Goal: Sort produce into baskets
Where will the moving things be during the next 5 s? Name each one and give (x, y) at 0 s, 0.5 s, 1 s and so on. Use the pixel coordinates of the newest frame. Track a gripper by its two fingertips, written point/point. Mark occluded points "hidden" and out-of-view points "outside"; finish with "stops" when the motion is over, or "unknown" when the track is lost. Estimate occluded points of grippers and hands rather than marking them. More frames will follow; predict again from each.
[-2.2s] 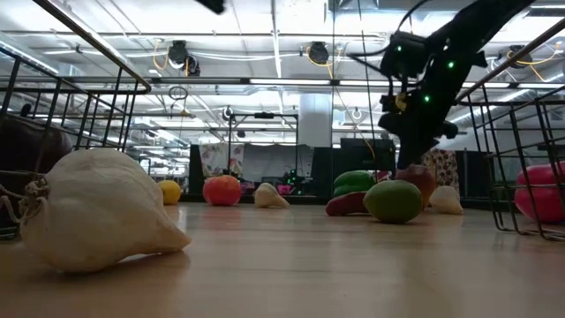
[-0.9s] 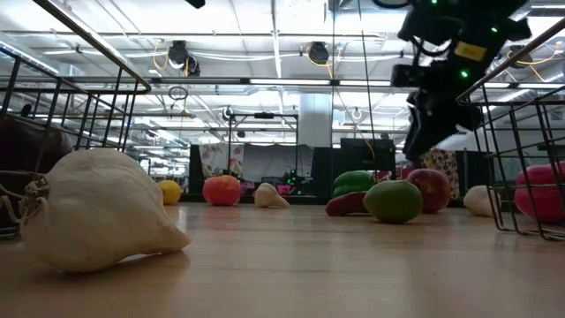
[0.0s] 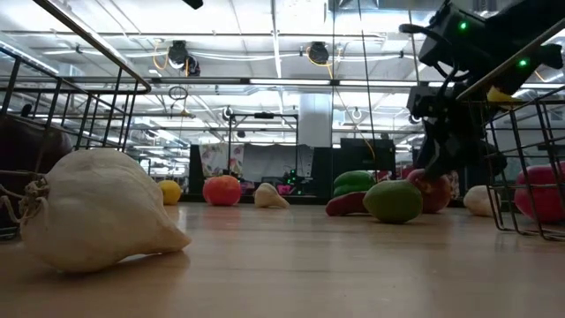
red apple: (428, 191) (429, 191) (429, 191) (429, 191) (430, 191) (400, 171) (345, 108) (277, 29) (177, 0) (54, 0) (9, 0)
robot's left gripper: (200, 6)/outside (201, 6)/outside (201, 6)/outside (201, 6)/outside (201, 6)/outside (201, 6)/outside (193, 8)/(188, 1) outside outside outside outside
robot's right gripper: (421, 181)/(416, 169) (415, 183)/(411, 174) (416, 188)/(412, 178) (416, 190)/(413, 182) (415, 187)/(415, 186) (398, 170)/(398, 170) (344, 93)/(344, 93) outside outside outside outside

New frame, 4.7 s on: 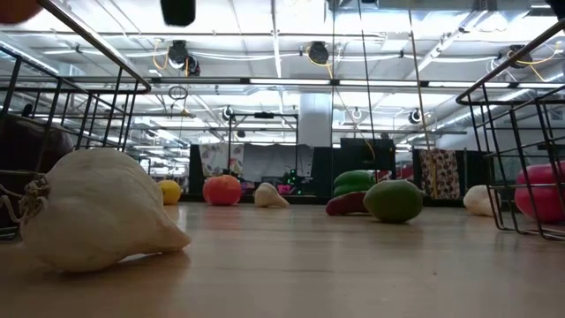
red apple: (4, 0) (12, 0) (18, 12) hidden hidden hidden hidden hidden hidden hidden hidden
dark purple eggplant: (16, 168) (16, 168) (16, 168) (2, 170) (7, 174) (11, 178) stops
robot's left gripper: outside outside outside outside outside outside outside (198, 17)/(202, 19) (199, 30)/(203, 34) (202, 41)/(206, 44) (200, 39)/(204, 42)
robot's right gripper: outside outside outside outside outside outside outside (353, 17)/(348, 24) (346, 90)/(343, 90) (350, 174)/(339, 169) (352, 219)/(340, 207)

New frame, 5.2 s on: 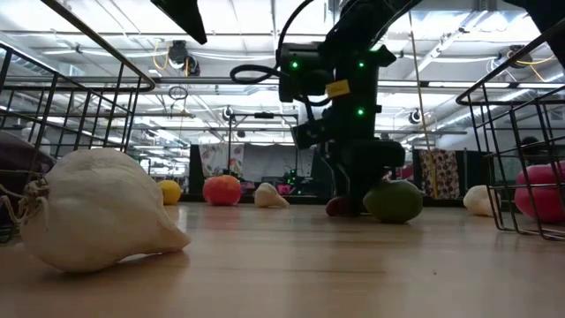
dark red sweet potato: (360, 203) (369, 192) (385, 131) (403, 67) hidden hidden hidden hidden hidden hidden hidden
robot's left gripper: (200, 39)/(204, 42) (200, 39)/(204, 42) (200, 40)/(204, 42) (199, 40)/(203, 43) (199, 40)/(203, 43) (201, 42)/(205, 44) (202, 42)/(207, 44) (206, 43)/(210, 45) (221, 56)/(226, 59) (224, 65)/(226, 63) (163, 83)/(161, 85)
robot's right gripper: (352, 219)/(342, 209) (349, 209)/(344, 205) (355, 150)/(352, 150) outside/(388, 11) outside outside outside outside outside outside (297, 104)/(303, 101)

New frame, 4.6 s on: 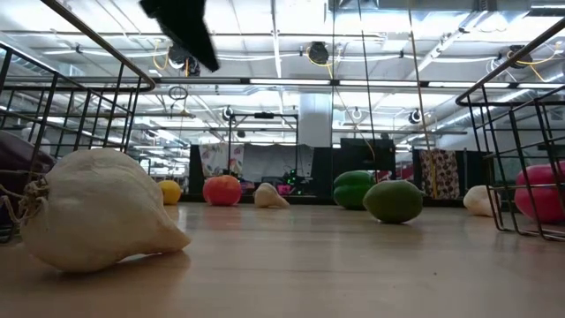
white garlic bulb: (269, 196) (269, 196) (269, 196) (269, 196) (265, 196) (262, 196) (264, 184) (323, 134) (403, 109) (470, 115) (538, 121)
robot's left gripper: (212, 70)/(213, 69) (162, 82)/(160, 84) (171, 78)/(170, 79) (170, 78)/(169, 79) (171, 78)/(170, 79) (171, 78)/(170, 79) (171, 78)/(170, 79) (171, 78)/(170, 79) (175, 76)/(174, 78) (178, 75)/(178, 76) (184, 73)/(185, 73)
robot's right gripper: outside (287, 115)/(294, 114) (274, 178)/(284, 171) (278, 198)/(285, 189) (271, 212)/(277, 204) (273, 209)/(276, 205) (275, 205)/(276, 204) (314, 142)/(314, 144) (523, 9)/(515, 18) outside outside

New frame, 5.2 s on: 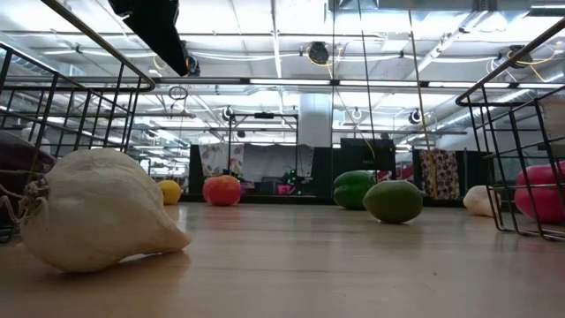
white garlic bulb: (563, 124) (537, 206) stops
robot's left gripper: (185, 73)/(185, 73) (203, 63)/(205, 63) (226, 49)/(229, 45) (248, 42)/(252, 35) (245, 34)/(242, 15) (264, 64)/(264, 49) (234, 71)/(226, 52) outside outside outside outside
robot's right gripper: outside (563, 6)/(540, 21) outside (409, 57)/(417, 53) (407, 59)/(415, 55) (405, 59)/(412, 54) (385, 50)/(392, 49) outside (279, 40)/(262, 67) (261, 72)/(241, 95) (186, 189)/(183, 179)

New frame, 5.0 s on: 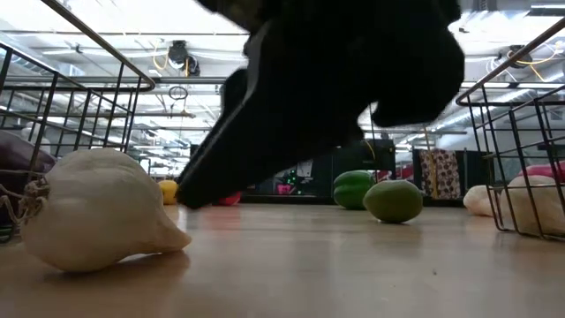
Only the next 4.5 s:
white garlic bulb: (100, 211) (100, 211) (90, 210) (83, 203) (196, 117) hidden hidden hidden hidden hidden
robot's right gripper: (186, 189)/(183, 179) (169, 244)/(165, 223) (166, 235)/(164, 225) (162, 225)/(162, 222) (224, 130)/(221, 131) outside outside outside outside outside

